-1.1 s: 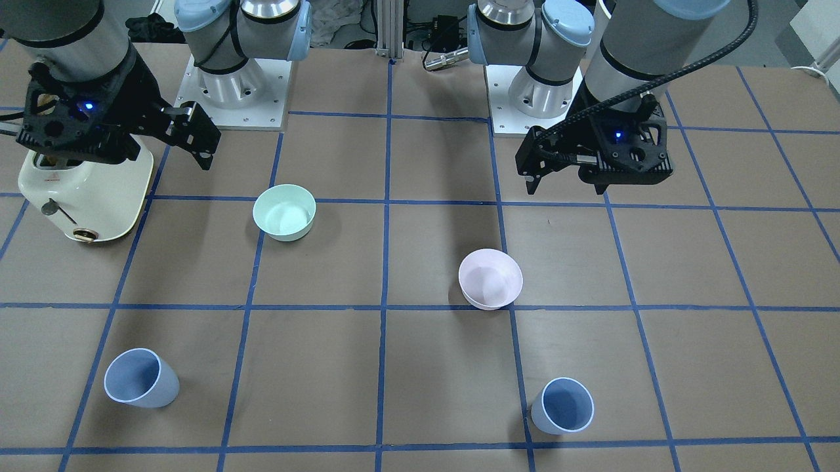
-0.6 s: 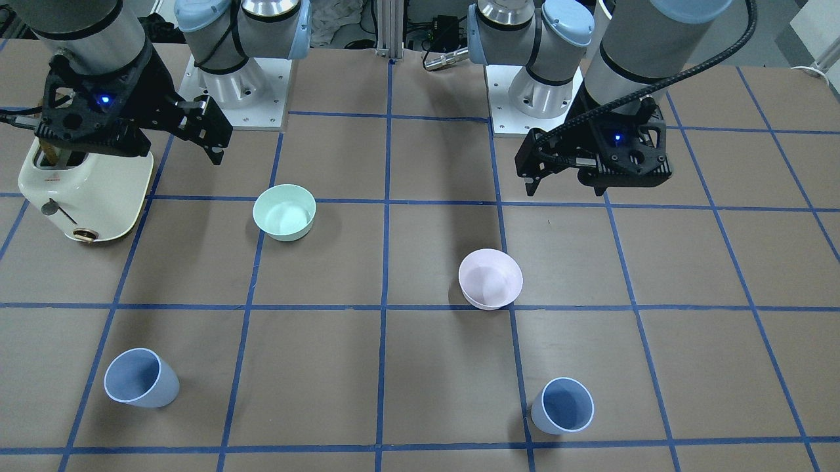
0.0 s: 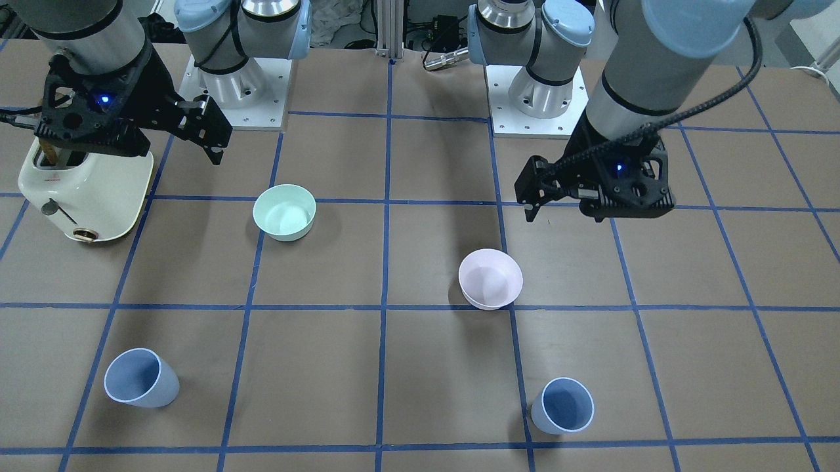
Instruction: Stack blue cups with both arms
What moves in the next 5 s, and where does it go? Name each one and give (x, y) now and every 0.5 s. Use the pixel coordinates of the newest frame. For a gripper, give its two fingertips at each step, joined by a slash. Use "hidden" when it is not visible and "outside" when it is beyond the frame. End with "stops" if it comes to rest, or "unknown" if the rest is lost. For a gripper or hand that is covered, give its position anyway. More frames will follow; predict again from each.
blue cup: (563, 406) (562, 406) (559, 406) (526, 398) (492, 390) (427, 345) (399, 315) (398, 300) (395, 287) (386, 288) (386, 288)
blue cup: (142, 378) (142, 378) (142, 378) (142, 378) (142, 378) (142, 378) (142, 378) (142, 378) (141, 377) (138, 370) (214, 325)
robot's left gripper: (591, 216)/(530, 216) (580, 329)/(521, 330) (567, 390)/(512, 387) (543, 394)/(520, 393) (493, 380)/(491, 380) (394, 336)/(392, 336) (376, 284)/(374, 284) (377, 277)/(375, 277) (375, 280)/(373, 280) (382, 284)/(364, 284) (454, 260)/(396, 260)
robot's right gripper: (217, 159)/(150, 152) (217, 160)/(151, 153) (212, 162)/(145, 153) (182, 179)/(116, 167) (116, 274)/(49, 262) (122, 343)/(58, 337) (134, 370)/(73, 368) (146, 375)/(89, 373) (130, 377)/(114, 376) (119, 370)/(116, 370) (165, 322)/(162, 321)

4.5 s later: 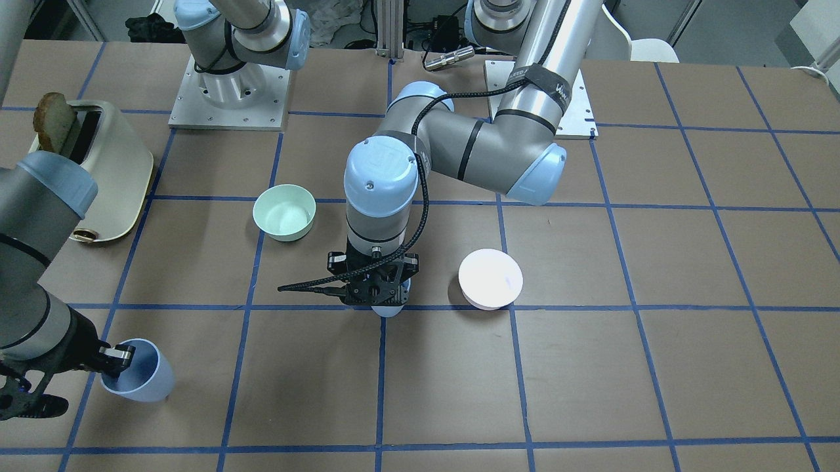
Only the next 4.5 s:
blue cup: (138, 370) (216, 324) (293, 279) (354, 256) (392, 259) (390, 263) (388, 268) stops
robot's left gripper: (382, 284)/(363, 284) (455, 260)/(397, 260) (549, 215)/(486, 212) (585, 210)/(523, 210) (590, 209)/(528, 210) stops
robot's right gripper: (119, 369)/(116, 369) (166, 321)/(163, 320) (264, 265)/(261, 265) (339, 241)/(336, 240) (369, 249)/(367, 249) (369, 251)/(366, 250) (382, 260)/(345, 253) (341, 271)/(282, 259) (238, 238)/(173, 230) (203, 200)/(135, 191)

